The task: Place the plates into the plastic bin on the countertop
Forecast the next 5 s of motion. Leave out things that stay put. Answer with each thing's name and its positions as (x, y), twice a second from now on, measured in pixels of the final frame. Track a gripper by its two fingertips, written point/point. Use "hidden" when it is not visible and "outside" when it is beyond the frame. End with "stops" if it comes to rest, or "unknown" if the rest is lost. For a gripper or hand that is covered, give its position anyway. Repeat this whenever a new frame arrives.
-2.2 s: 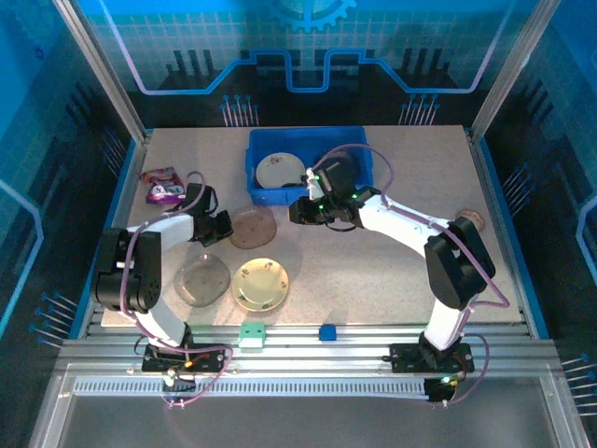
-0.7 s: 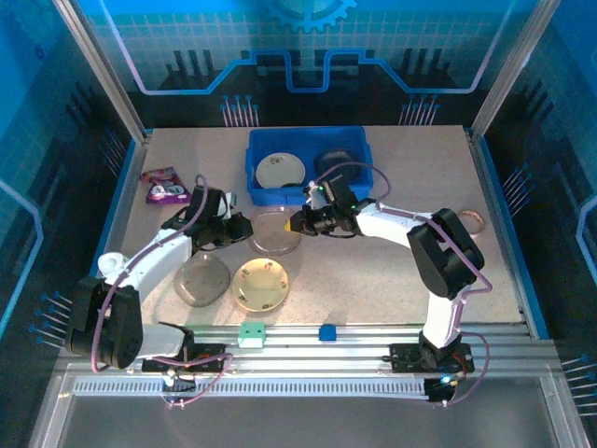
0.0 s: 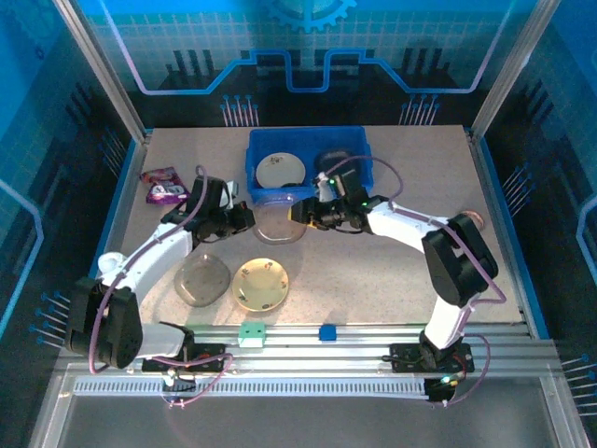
translucent pink plate: (279, 218) (292, 167) (315, 150) (333, 157) (336, 162) stops
robot's left gripper: (253, 220)/(254, 220) (265, 164)/(265, 164) (295, 150)/(295, 150) (309, 155)/(309, 155) (312, 164)/(315, 162) (302, 164)/(323, 154) (306, 143)/(329, 135) (304, 171)/(330, 170) (273, 211)/(298, 212) (262, 244)/(283, 242) (257, 248)/(278, 244)
robot's right gripper: (290, 217)/(300, 221) (350, 177)/(363, 185) (359, 185)/(373, 194) (358, 191)/(372, 201) (358, 192)/(372, 202) (356, 188)/(370, 198) (354, 189)/(368, 197) (333, 204)/(348, 209) (314, 232)/(329, 233) (305, 256)/(314, 255) (289, 267)/(297, 267)

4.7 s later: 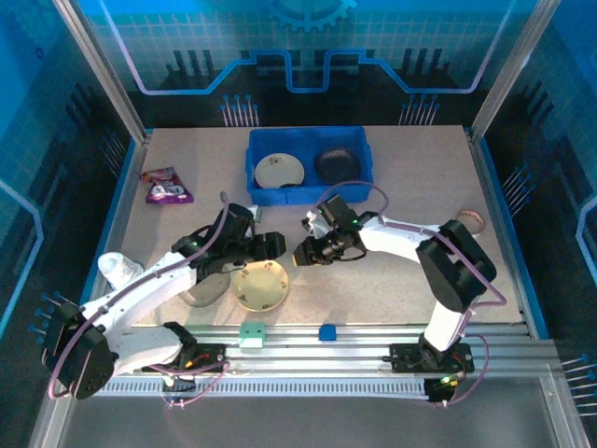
yellow floral plate: (260, 285) (260, 285) (260, 285) (260, 285) (261, 284) (264, 275) (273, 229) (281, 184) (287, 150) (283, 162) (281, 169)
robot's left gripper: (260, 248)/(282, 245) (254, 250)/(275, 245) (251, 255)/(271, 248) (250, 256)/(269, 249) (248, 255)/(268, 248) (243, 249)/(263, 241) (234, 245)/(254, 237) (233, 231)/(253, 223) (242, 227)/(263, 218) stops
robot's right gripper: (296, 264)/(304, 263) (286, 269)/(294, 269) (284, 275)/(292, 275) (280, 277)/(286, 277) (282, 278)/(284, 278) (289, 276)/(290, 276) (304, 244)/(304, 244) (317, 180)/(318, 180) (307, 155)/(308, 155) (302, 167)/(302, 167) (298, 167)/(306, 171)

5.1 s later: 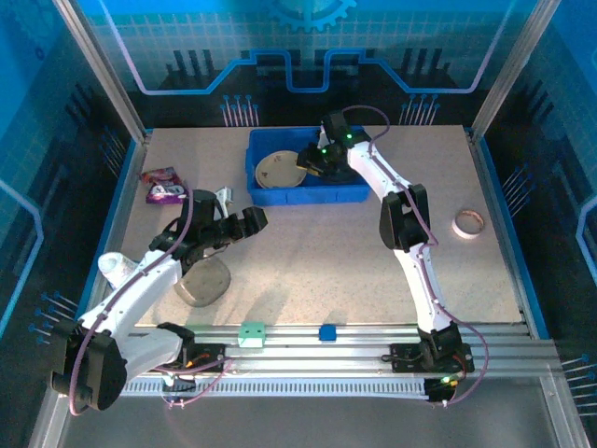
translucent grey plate: (201, 280) (201, 280) (201, 280) (201, 280) (201, 280) (201, 280) (201, 280) (201, 280) (201, 280) (208, 278) (256, 257)
robot's left gripper: (243, 228)/(265, 219) (243, 228)/(265, 218) (240, 227)/(262, 217) (230, 229)/(253, 217) (223, 240)/(245, 226) (200, 238)/(219, 219) (197, 246)/(215, 225) (196, 248)/(213, 227) (196, 251)/(213, 230) (196, 251)/(213, 230) (204, 244)/(222, 225)
robot's right gripper: (298, 167)/(307, 172) (307, 163)/(318, 166) (278, 172)/(289, 172) (254, 210)/(263, 208) (243, 242)/(251, 241) (234, 262)/(242, 261) (227, 266)/(234, 265) (226, 271)/(232, 270) (223, 273)/(228, 273) (230, 273)/(230, 273) (280, 257)/(280, 257)

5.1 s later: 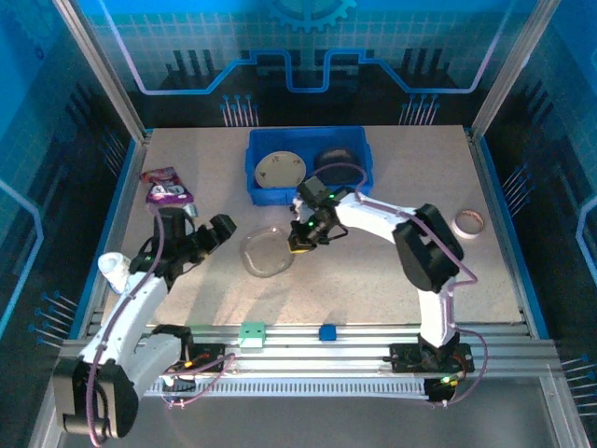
translucent grey plate: (268, 252) (285, 229) (290, 223) (292, 211) (302, 185) (325, 142) (333, 154) (336, 161) stops
robot's left gripper: (213, 243)/(233, 225) (251, 236)/(266, 230) (265, 228)/(266, 227) (265, 220)/(265, 220) (277, 181)/(278, 181) (301, 143)/(301, 143) (311, 150)/(311, 150) (310, 160)/(322, 155) (307, 156)/(330, 149) (310, 154)/(338, 160) (240, 180)/(274, 188)
robot's right gripper: (292, 251)/(292, 251) (312, 231)/(312, 232) (314, 229)/(315, 229) (322, 219)/(334, 224) (371, 193)/(387, 202) (385, 198)/(400, 209) (388, 199)/(403, 210) (387, 204)/(401, 215) (387, 202)/(402, 213) (383, 191)/(412, 201) (390, 202)/(425, 201)

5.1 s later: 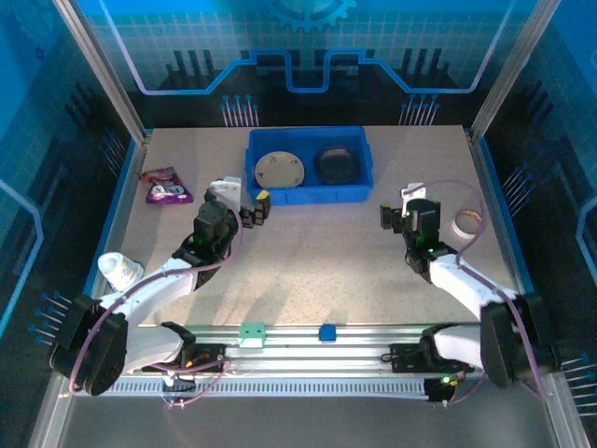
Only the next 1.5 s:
robot's left gripper: (229, 186)/(263, 192) (184, 209)/(219, 207) (185, 215)/(216, 211) (187, 210)/(218, 207)

